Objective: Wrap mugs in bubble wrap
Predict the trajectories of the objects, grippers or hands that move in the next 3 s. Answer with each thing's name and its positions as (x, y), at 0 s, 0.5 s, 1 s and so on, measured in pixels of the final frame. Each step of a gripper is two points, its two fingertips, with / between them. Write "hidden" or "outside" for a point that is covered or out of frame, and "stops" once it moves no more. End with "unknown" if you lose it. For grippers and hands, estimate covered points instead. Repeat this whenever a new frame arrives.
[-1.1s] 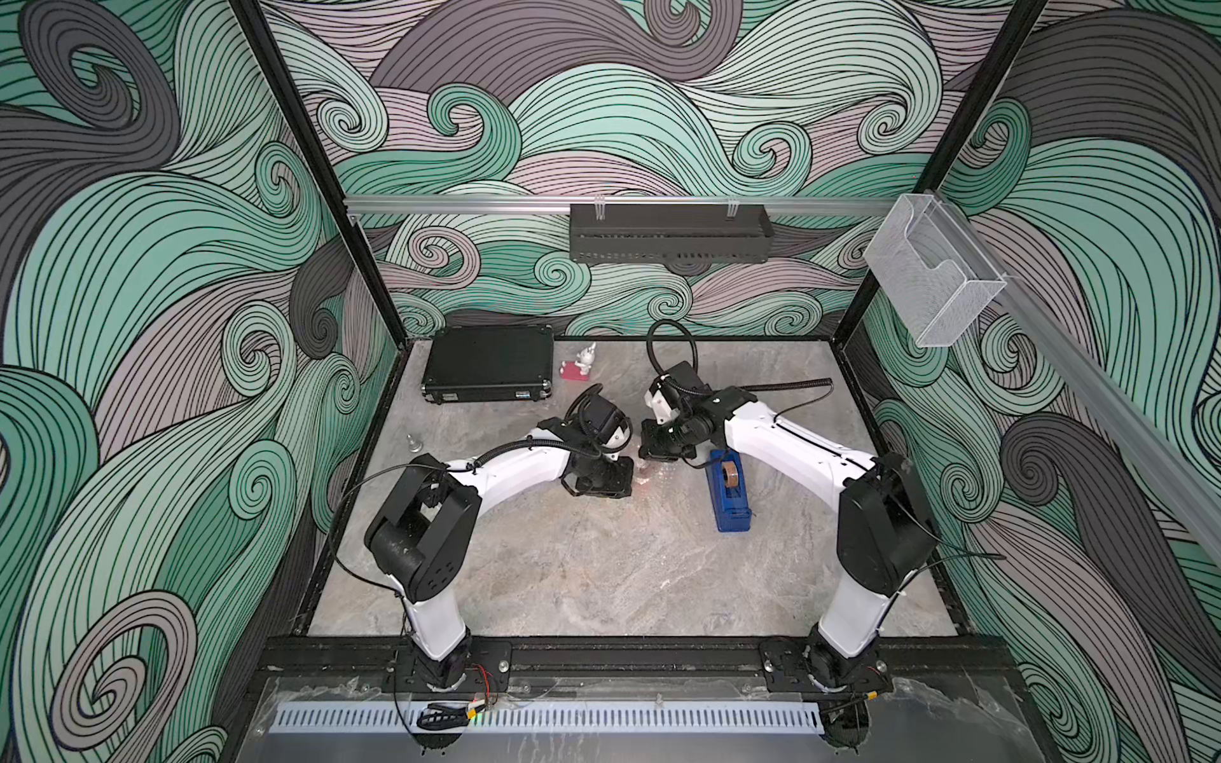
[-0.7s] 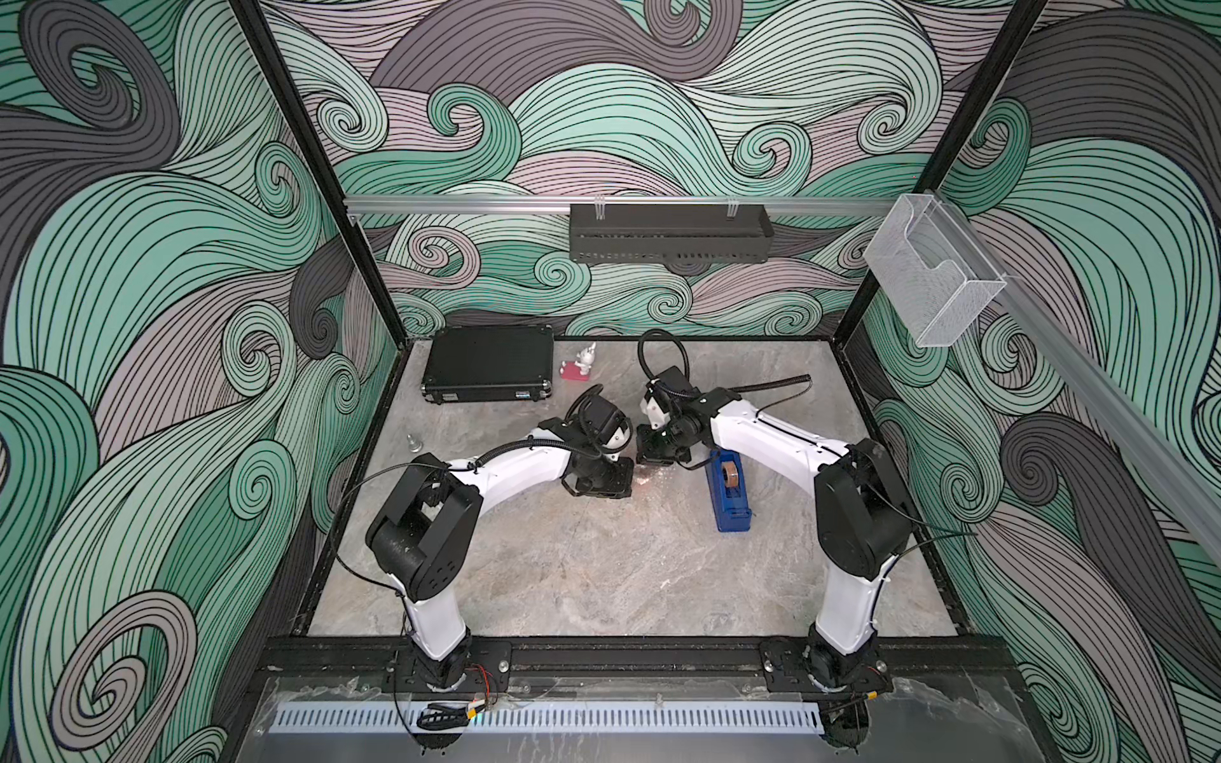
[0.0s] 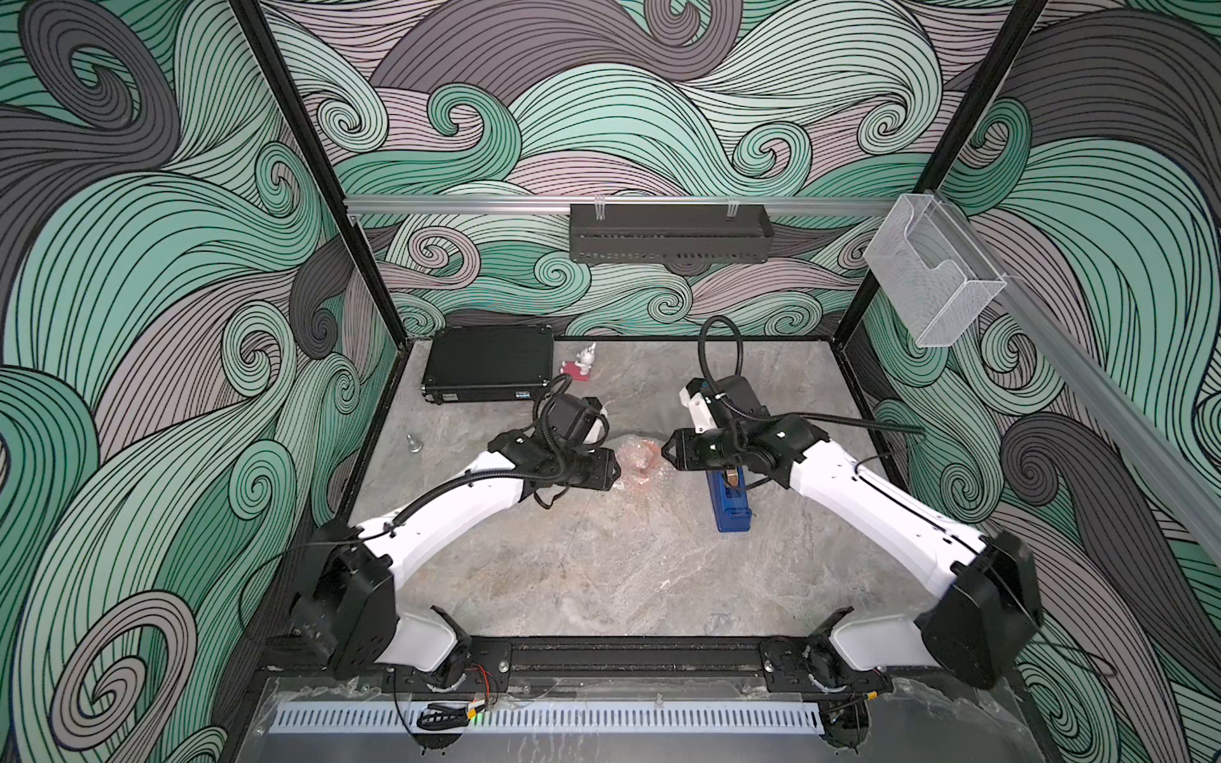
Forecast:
robot's left gripper: (599, 470)/(619, 472) (494, 460)/(547, 456) (441, 446)/(493, 439) (445, 448)/(492, 442) (433, 441)/(480, 433) (435, 442)/(482, 434) (443, 447)/(489, 441)
robot's right gripper: (663, 452)/(680, 451) (727, 456)/(775, 452) (778, 458)/(830, 466) (780, 449)/(828, 460) (764, 444)/(811, 448) (761, 431)/(807, 434) (759, 433)/(806, 436)

